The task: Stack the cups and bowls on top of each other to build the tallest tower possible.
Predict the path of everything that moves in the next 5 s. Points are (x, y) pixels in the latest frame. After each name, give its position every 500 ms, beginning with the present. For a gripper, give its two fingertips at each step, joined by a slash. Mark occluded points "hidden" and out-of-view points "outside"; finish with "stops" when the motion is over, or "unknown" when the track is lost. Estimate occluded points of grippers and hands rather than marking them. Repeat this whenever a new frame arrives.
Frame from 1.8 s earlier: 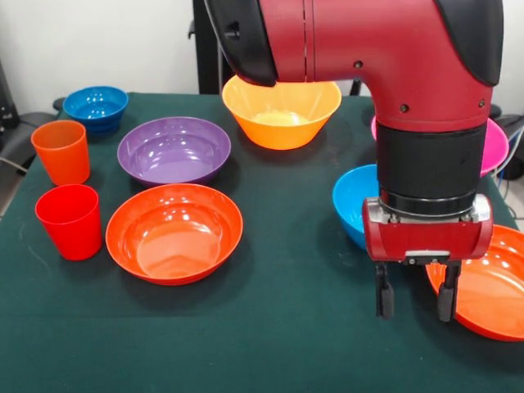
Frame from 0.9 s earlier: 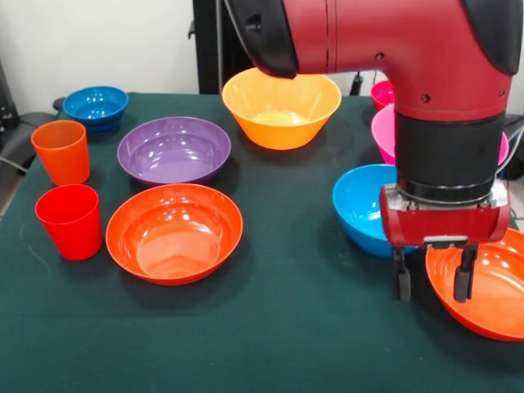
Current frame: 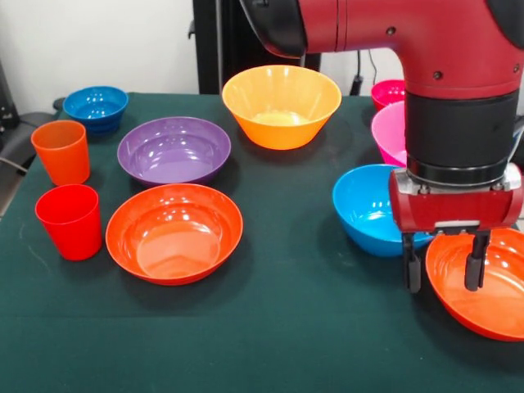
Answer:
gripper: (471, 288)/(425, 289) (456, 298)/(414, 298) (449, 307)/(410, 308) (439, 318)/(439, 318) (448, 322)/(448, 322) (470, 311)/(470, 311) outside outside outside/(512, 244) outside/(489, 249) (487, 270)/(440, 270)

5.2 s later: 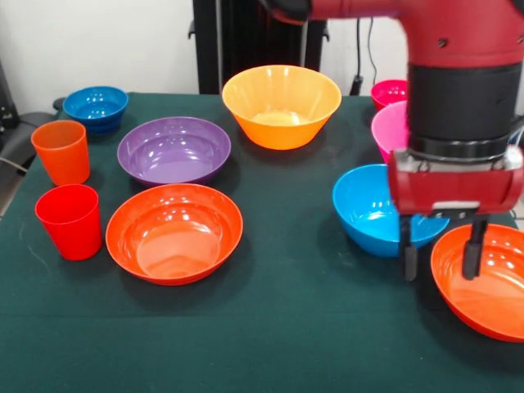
orange shallow bowl: (504, 282) (504, 282) (504, 282) (504, 282) (504, 282) (504, 282) (517, 298) (522, 307) (522, 306) (522, 258) (522, 240)
gripper: (467, 278)/(421, 278) (444, 295)/(401, 294) (458, 301)/(418, 301) (486, 297)/(446, 299) (489, 301)/(451, 304) (485, 312)/(449, 314) (469, 321)/(464, 321) (472, 325)/(470, 325) (493, 314)/(493, 314) (514, 272)/(514, 272) (492, 244)/(492, 244)

